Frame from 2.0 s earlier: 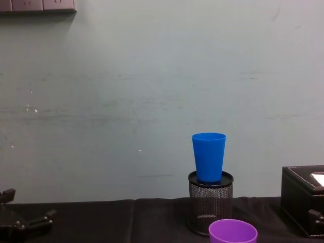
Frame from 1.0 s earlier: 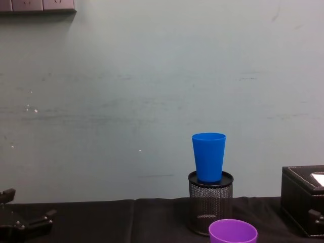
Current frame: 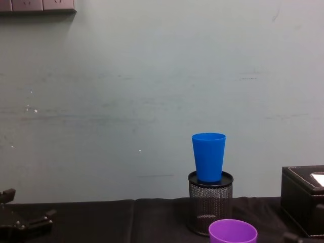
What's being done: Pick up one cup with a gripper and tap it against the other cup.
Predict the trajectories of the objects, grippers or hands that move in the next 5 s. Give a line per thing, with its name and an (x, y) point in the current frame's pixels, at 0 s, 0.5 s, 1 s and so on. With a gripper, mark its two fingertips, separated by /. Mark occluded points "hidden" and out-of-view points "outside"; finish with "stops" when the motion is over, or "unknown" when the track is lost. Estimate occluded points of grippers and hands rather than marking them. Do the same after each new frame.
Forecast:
purple plastic cup: (233, 242) (233, 242) (233, 242) (233, 242) (233, 242) (233, 234) (241, 201) stops
robot's right gripper: (288, 238)/(319, 209) outside/(279, 228) outside/(258, 231) outside/(244, 232) outside/(235, 230) (207, 239)/(229, 224) (216, 186)/(238, 173) (216, 188)/(238, 175) stops

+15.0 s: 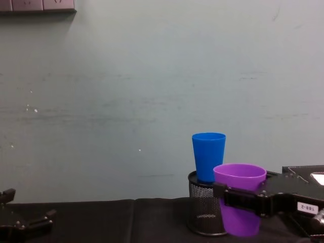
purple plastic cup: (240, 198) (236, 180) (222, 172) (216, 167) stops
robot's right gripper: (215, 189)/(237, 176) (214, 171)/(235, 162) (201, 163)/(222, 157) (196, 156)/(216, 153) stops

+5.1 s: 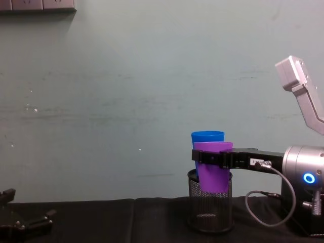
purple plastic cup: (214, 167) (214, 167) (214, 167) (214, 167) (214, 167) (218, 187) (230, 210) (235, 224) (227, 235) (227, 239) (228, 242)
robot's right gripper: (194, 155)/(214, 152) (194, 155)/(214, 152) (194, 155)/(214, 152) (194, 155)/(214, 152) (194, 155)/(214, 152) (196, 178)/(216, 171) (206, 200)/(230, 183) (209, 221)/(232, 203) (203, 235)/(225, 217) (198, 242)/(228, 220) (224, 187)/(258, 169)

